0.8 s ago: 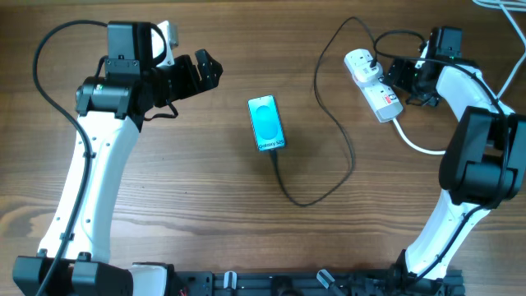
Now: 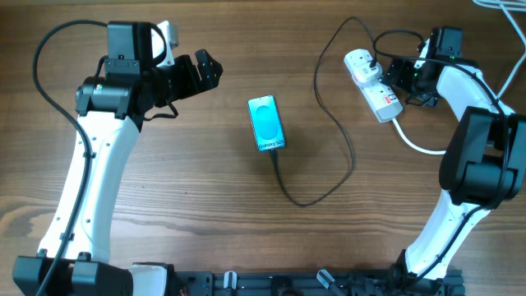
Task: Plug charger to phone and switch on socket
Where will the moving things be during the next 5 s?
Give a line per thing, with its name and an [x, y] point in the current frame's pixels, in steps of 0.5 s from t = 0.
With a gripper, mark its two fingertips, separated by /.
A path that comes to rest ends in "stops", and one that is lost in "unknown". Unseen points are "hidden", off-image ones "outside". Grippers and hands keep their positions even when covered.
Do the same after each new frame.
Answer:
robot's right gripper: [384, 79]/[416, 94] [381, 80]/[412, 94] [382, 87]/[413, 103] [399, 103]/[442, 123] [401, 148]/[442, 172] [386, 134]/[431, 140] [372, 151]/[419, 140] [371, 154]/[418, 145] [380, 152]/[426, 149] stops

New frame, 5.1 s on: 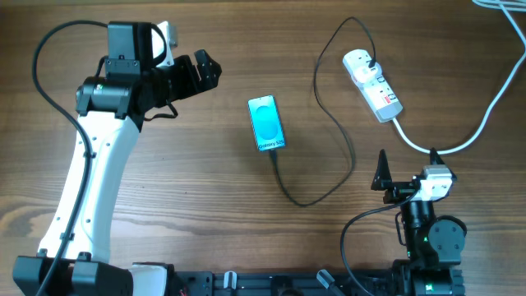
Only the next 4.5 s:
robot's left gripper: [182, 83]/[219, 69] [155, 114]/[198, 112] [147, 146]/[191, 150] [137, 147]/[181, 149] [144, 157]/[184, 155] stops

